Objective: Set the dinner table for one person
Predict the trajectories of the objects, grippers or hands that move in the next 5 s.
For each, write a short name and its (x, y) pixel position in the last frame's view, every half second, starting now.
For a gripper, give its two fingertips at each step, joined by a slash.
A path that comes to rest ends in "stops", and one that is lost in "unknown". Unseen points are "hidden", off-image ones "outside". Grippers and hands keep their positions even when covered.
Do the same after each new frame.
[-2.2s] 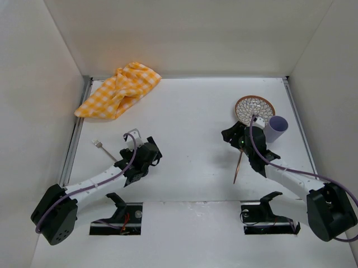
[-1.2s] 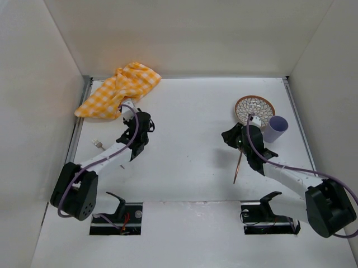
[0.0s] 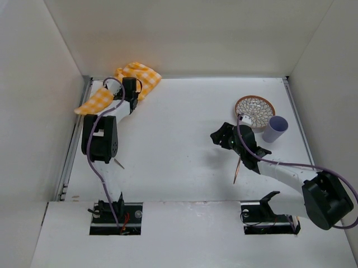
yellow checkered cloth: (119, 90) (131, 97) (131, 97) (131, 97) (140, 100) (165, 109) (178, 117) stops
robot's left gripper: (131, 97)/(133, 95) (186, 130)/(187, 130) (155, 115)/(167, 107) (117, 131)/(124, 117) (132, 124)/(133, 122) (173, 142)/(174, 141) (154, 148)/(166, 140) (143, 153)/(153, 143) (140, 159)/(150, 148) (150, 153)/(154, 148) (131, 136)/(132, 135)
robot's right gripper: (211, 135)/(219, 137) (211, 134)/(220, 137) (211, 133)/(221, 136) (210, 134)/(220, 137) (205, 137)/(215, 139) (204, 135)/(216, 138) (204, 125)/(215, 131) (206, 113)/(216, 121) (203, 115)/(211, 123) (200, 116)/(204, 120) (200, 103)/(200, 103)

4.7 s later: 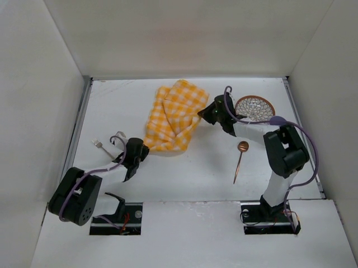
yellow checkered cloth: (176, 116) (178, 118) (186, 127) (186, 126) (184, 125) (184, 127) (184, 128) (185, 130) (185, 130) (185, 130) (183, 133)
robot's left gripper: (145, 148)/(146, 146) (130, 134)/(131, 133) (127, 154)/(131, 150) (132, 146)/(145, 138) (135, 145)/(137, 143) (127, 147)/(128, 146) (142, 151)/(145, 149) (130, 161)/(132, 158) (129, 163)/(136, 156) (137, 161)/(138, 160) (132, 165)/(134, 164)
robot's right gripper: (199, 113)/(199, 113) (210, 127)/(210, 127) (220, 162)/(220, 162) (223, 152)/(223, 152) (218, 151)/(218, 151) (216, 158)/(221, 159) (211, 151)/(213, 152) (210, 166)/(214, 167) (213, 154)/(221, 157) (214, 155)/(222, 157) (218, 150)/(227, 154)

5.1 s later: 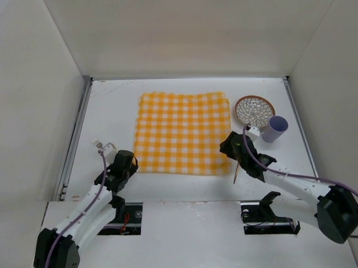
purple cup: (275, 129) (275, 129) (275, 129) hidden hidden (274, 123) (254, 110) (227, 102) (214, 102) stops
robot's left gripper: (131, 166)/(133, 164) (140, 151)/(149, 146) (164, 151)/(174, 150) (168, 155)/(178, 154) (170, 156)/(180, 155) (169, 153)/(180, 153) (163, 149)/(173, 147) (160, 148)/(171, 147) (160, 148)/(170, 146) (160, 149)/(171, 147) (164, 150)/(174, 149)
robot's right gripper: (221, 144)/(230, 148) (233, 128)/(235, 130) (246, 124)/(247, 126) (286, 129)/(291, 137) (283, 128)/(290, 134) (289, 129)/(289, 129) (233, 94)/(233, 94) (223, 94)/(223, 94) (224, 98)/(225, 98) (221, 96)/(230, 98) (260, 93)/(260, 93)

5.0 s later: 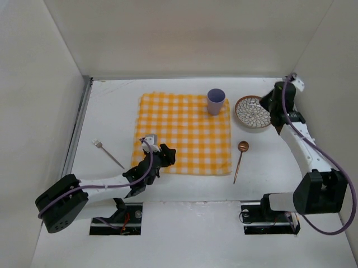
patterned plate with brown rim: (255, 112) (255, 112) (255, 112) (255, 109) (228, 100) (181, 134) (177, 134) (178, 140) stops
robot's left gripper: (166, 150)/(175, 149) (157, 144)/(167, 143) (146, 143)/(156, 140) (147, 145)/(157, 141) (139, 141)/(148, 137) (130, 144)/(139, 138) (133, 145)/(141, 139) stops
robot's right gripper: (264, 98)/(264, 98) (266, 125)/(270, 133) (264, 125)/(264, 126) (271, 121)/(271, 121) (237, 110)/(237, 110) (199, 139)/(199, 139) (193, 138)/(193, 138) (191, 141)/(194, 144) (208, 137)/(213, 141) (240, 159)/(242, 160) (239, 163)/(242, 164)

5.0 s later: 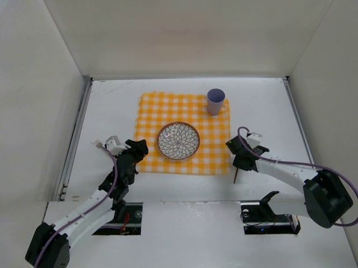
copper spoon: (240, 160) (240, 160) (240, 160) (240, 160) (241, 160) (231, 151) (211, 147) (211, 145) stops
robot's left gripper: (135, 145)/(143, 140) (136, 147)/(145, 141) (135, 146)/(144, 140) (136, 145)/(144, 140) (136, 145)/(144, 140) (136, 146)/(144, 140) (136, 146)/(144, 140) (136, 147)/(145, 141) (136, 147)/(145, 141) (136, 146)/(141, 142) (114, 149)/(119, 144)
robot's right gripper: (239, 163)/(242, 164) (237, 162)/(240, 163) (237, 162)/(240, 163) (240, 159)/(243, 159) (242, 158)/(242, 158) (228, 146)/(228, 146) (210, 145)/(210, 145) (212, 143)/(212, 143) (210, 141)/(212, 141) (215, 133)/(217, 134) (218, 135)/(218, 135)

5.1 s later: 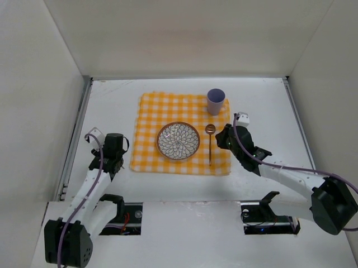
silver fork: (107, 154) (107, 154) (109, 152) (118, 146) (140, 143) hidden (150, 140) stops
robot's left gripper: (109, 156)/(115, 150) (106, 159)/(112, 153) (111, 155)/(112, 153) (118, 141)/(120, 140) (143, 143)/(146, 143) (148, 142)/(150, 142) (149, 143)/(151, 143) (149, 144)/(151, 145) (149, 143)/(151, 143) (146, 137)/(154, 137) (118, 144)/(139, 135)
robot's right gripper: (216, 135)/(216, 135) (213, 138)/(213, 138) (212, 137)/(216, 138) (219, 133)/(223, 134) (222, 132)/(227, 133) (222, 133)/(227, 135) (223, 132)/(228, 133) (223, 132)/(228, 133) (223, 132)/(228, 134) (223, 132)/(228, 134) (241, 128)/(247, 132)

